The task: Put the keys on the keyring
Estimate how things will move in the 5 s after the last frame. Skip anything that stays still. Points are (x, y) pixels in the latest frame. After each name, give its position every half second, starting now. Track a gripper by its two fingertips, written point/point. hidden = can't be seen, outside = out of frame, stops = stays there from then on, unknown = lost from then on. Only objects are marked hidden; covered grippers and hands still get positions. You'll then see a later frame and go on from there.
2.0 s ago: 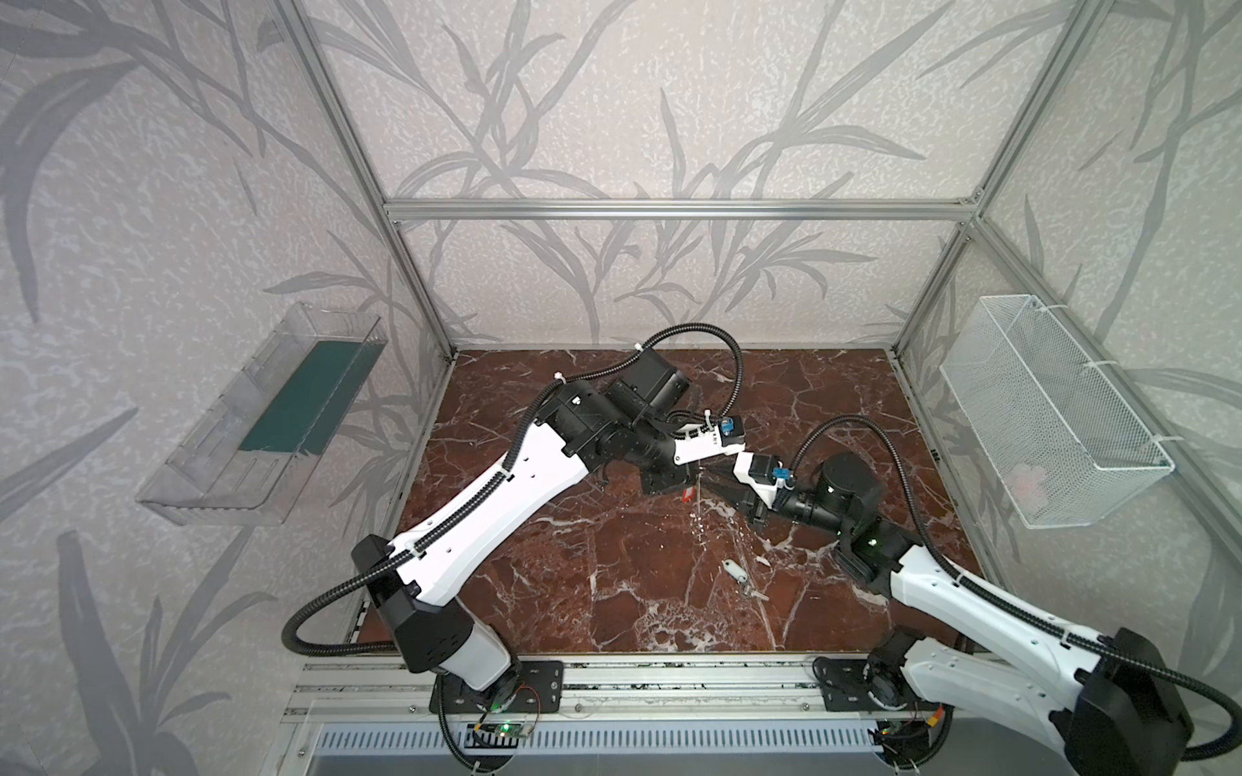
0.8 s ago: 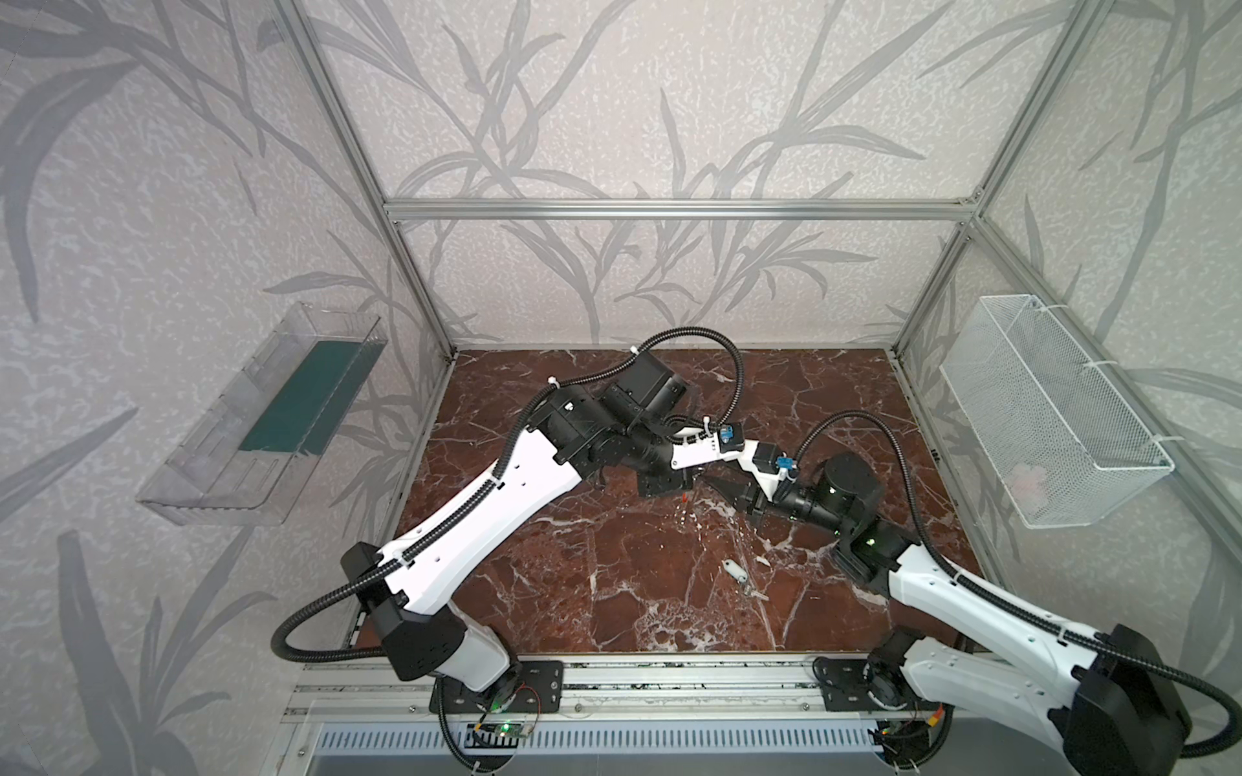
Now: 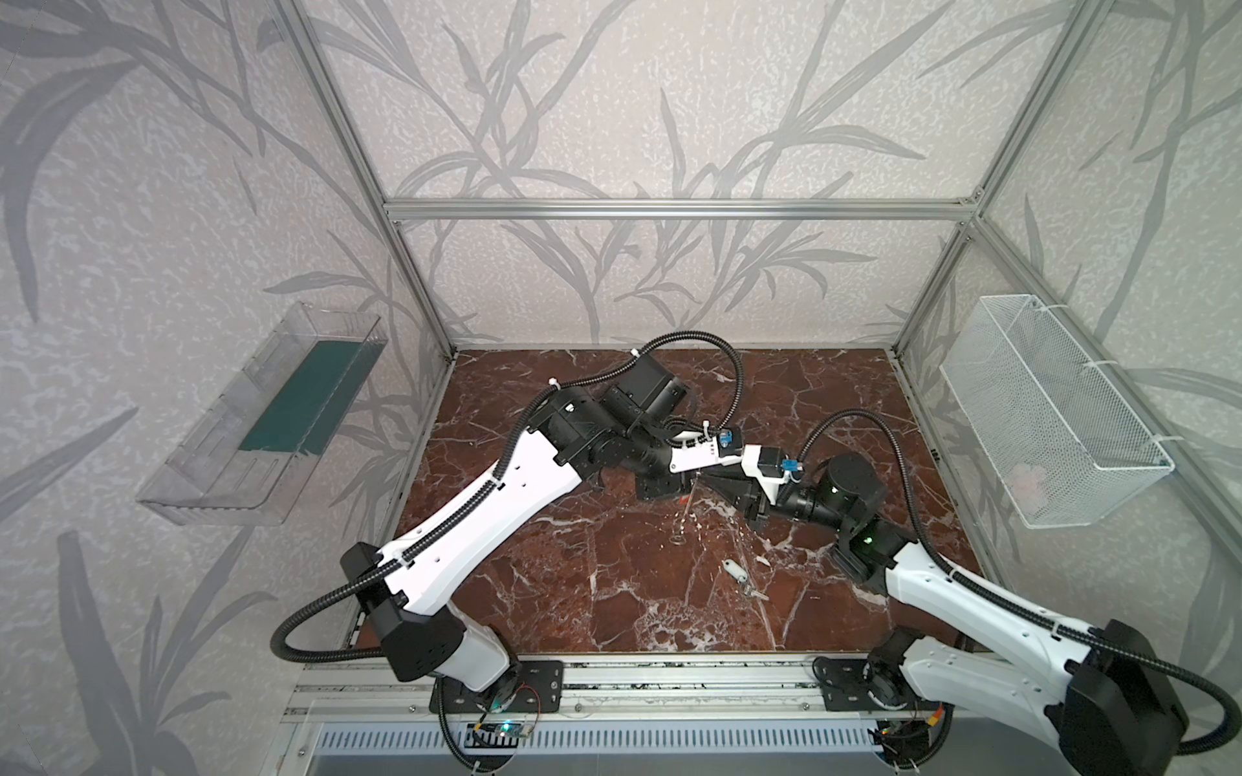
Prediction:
perforated metal keyring plate: (687, 497) (687, 497) (695, 493) (704, 487) (704, 481) (702, 479) (706, 481) stops
key with red tag: (685, 499) (685, 490) (686, 485) (687, 479) (689, 471) hidden hidden hidden hidden hidden hidden
right gripper: (695, 477)/(699, 471) (695, 477)/(699, 471) (701, 474)/(704, 467) (710, 468)/(714, 460) (706, 458)/(710, 452) (706, 458)/(710, 452) (712, 462)/(716, 456) (714, 464)/(718, 459) (716, 466)/(720, 459) (719, 466)/(724, 456) (723, 463)/(728, 450)

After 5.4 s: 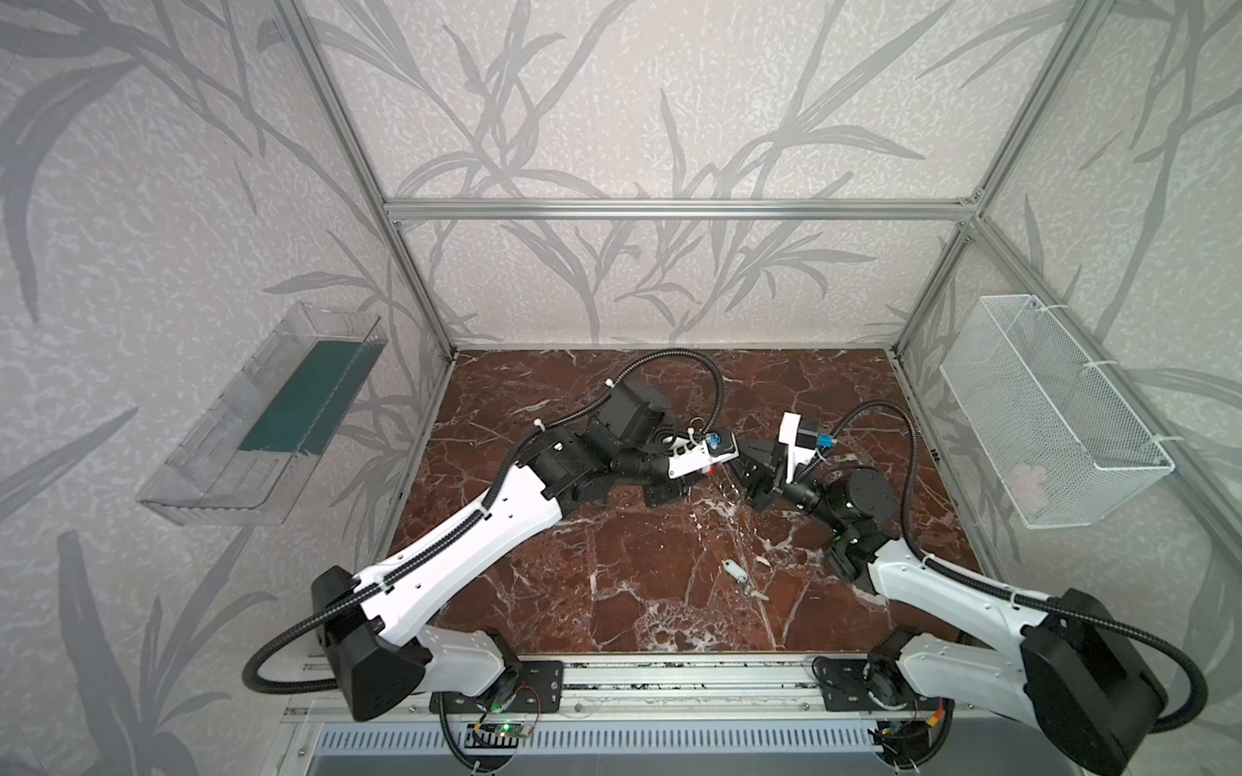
right gripper: (726, 460)/(732, 446) (713, 457)/(715, 449) (707, 459)/(709, 453) (716, 464)/(722, 449) (715, 466)/(722, 452) (712, 467)/(717, 457) (708, 468)/(712, 462) (707, 462)/(710, 456) (706, 456)/(708, 450) (710, 452)/(712, 446) (716, 450)/(718, 444)

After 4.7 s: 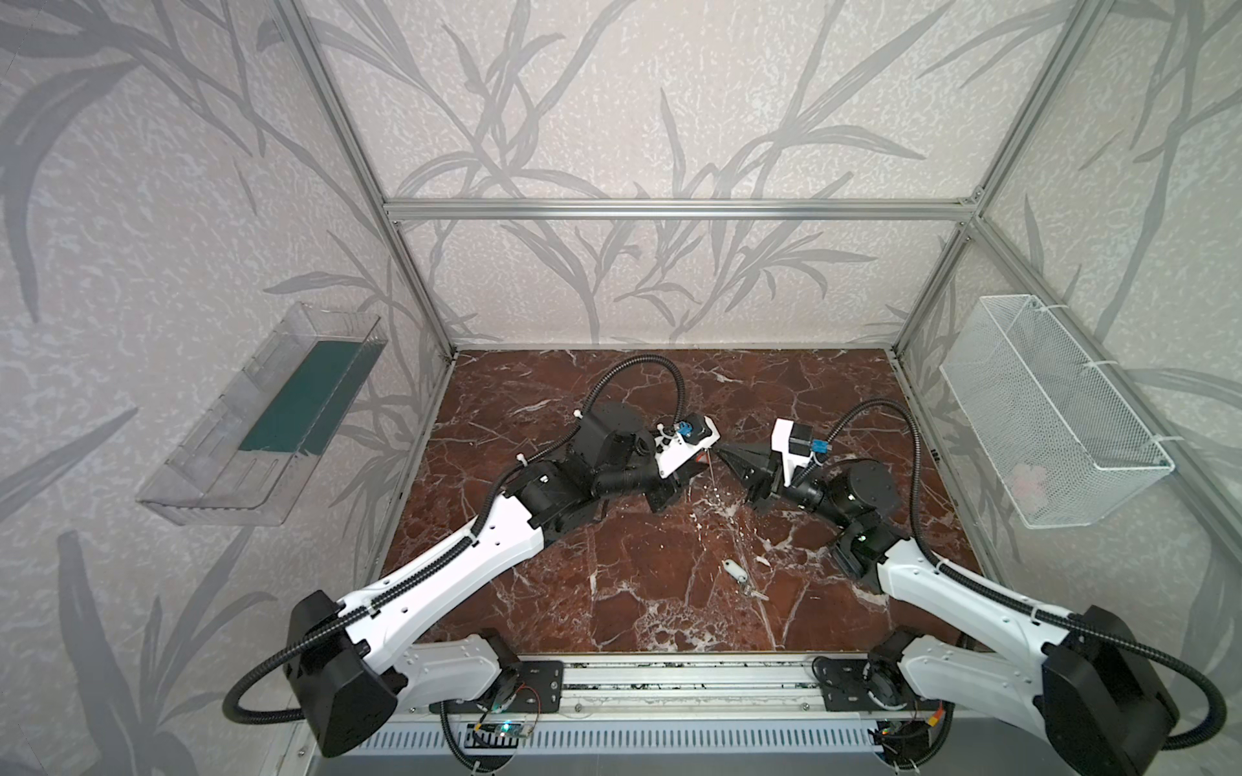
perforated metal keyring plate: (706, 473) (714, 475) (703, 478) (697, 484) (706, 489) (726, 493) (728, 496) (719, 502) (695, 508) (685, 504) (683, 504)
left gripper: (702, 468)/(699, 460) (708, 466)/(704, 458) (701, 465)/(697, 457) (700, 468)/(696, 460) (706, 475)/(702, 467) (716, 483)/(712, 475) (714, 493)/(710, 485) (701, 502)/(697, 494) (674, 508)/(670, 500) (656, 506)/(656, 495) (661, 499)/(657, 491)
right gripper: (712, 450)/(714, 444) (718, 450)/(720, 444) (712, 454)/(714, 448) (707, 459)/(710, 454) (728, 468)/(731, 460) (769, 477)/(769, 466) (778, 487)/(778, 475) (777, 500)/(778, 488) (760, 517)/(764, 506) (749, 533)/(753, 522) (726, 540)/(728, 527)

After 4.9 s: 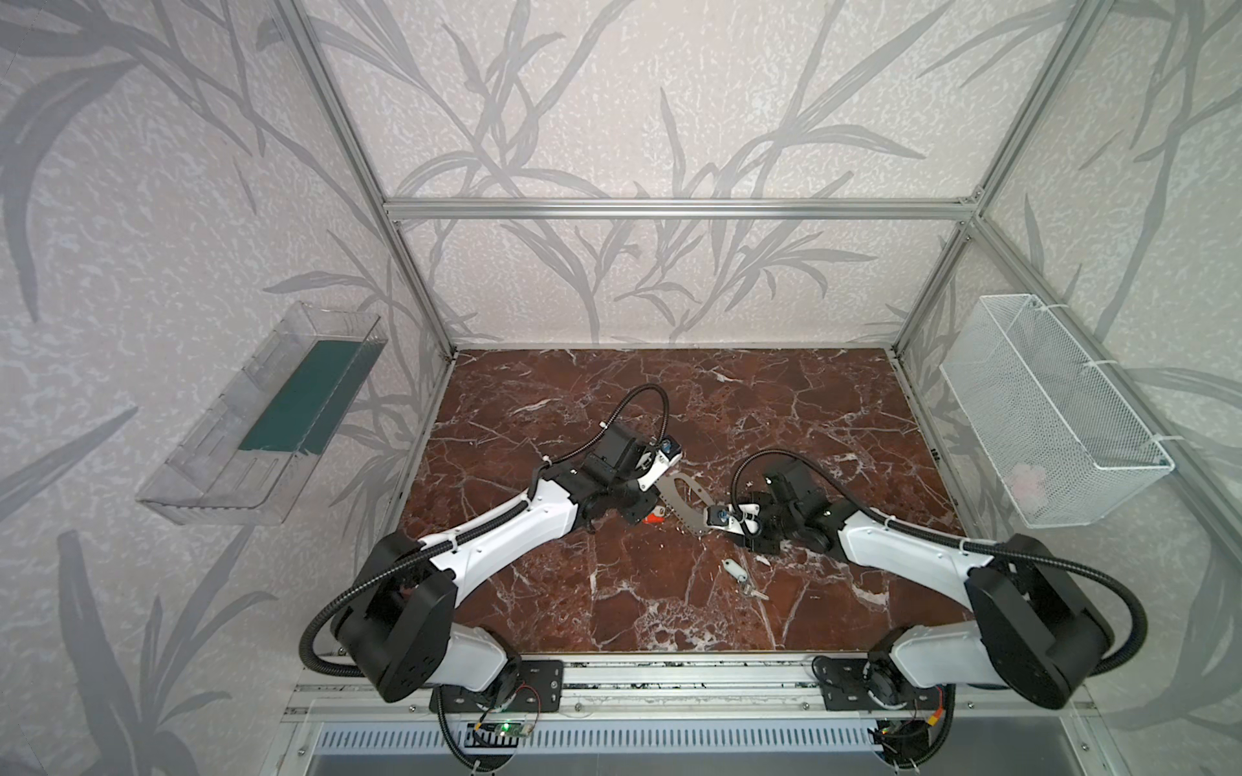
key with red tag: (654, 518) (654, 518) (654, 518) (654, 518) (656, 522) (668, 543) (671, 539) (671, 535) (675, 556) (673, 548) (671, 535)
right gripper: (728, 541)/(730, 528) (720, 537)/(720, 524) (712, 534)/(712, 522) (705, 530)/(705, 521) (697, 523)/(697, 515) (687, 506)/(687, 501) (685, 499)/(687, 493) (685, 485)/(687, 479) (683, 483)/(685, 478) (686, 489)/(688, 480) (689, 495)/(691, 483)

